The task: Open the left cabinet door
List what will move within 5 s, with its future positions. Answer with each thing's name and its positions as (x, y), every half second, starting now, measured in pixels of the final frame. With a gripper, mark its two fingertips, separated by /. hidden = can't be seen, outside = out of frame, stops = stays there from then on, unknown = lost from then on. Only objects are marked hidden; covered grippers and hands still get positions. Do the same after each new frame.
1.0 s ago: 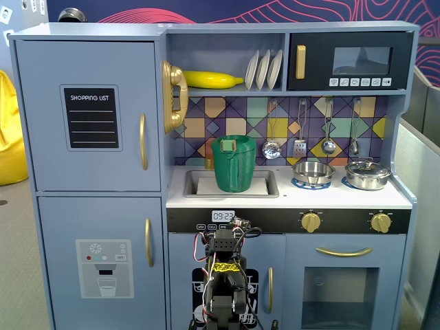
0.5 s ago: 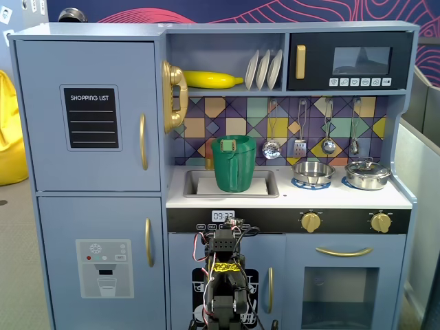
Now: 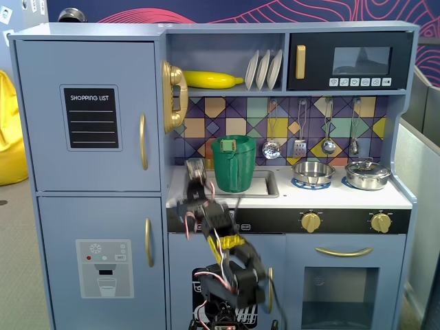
blue cabinet door with shopping list: (91, 117) (91, 117) (90, 118) (87, 120) (86, 121) (74, 125) (56, 132) (52, 133) stops
gripper: (188, 209)/(183, 210) (154, 143)/(143, 146) (137, 143)/(126, 146) (130, 150)/(121, 153) (171, 154)/(170, 154) (136, 160)/(135, 160) (152, 185)/(152, 185) (231, 280)/(231, 280) (231, 296)/(230, 296) stops

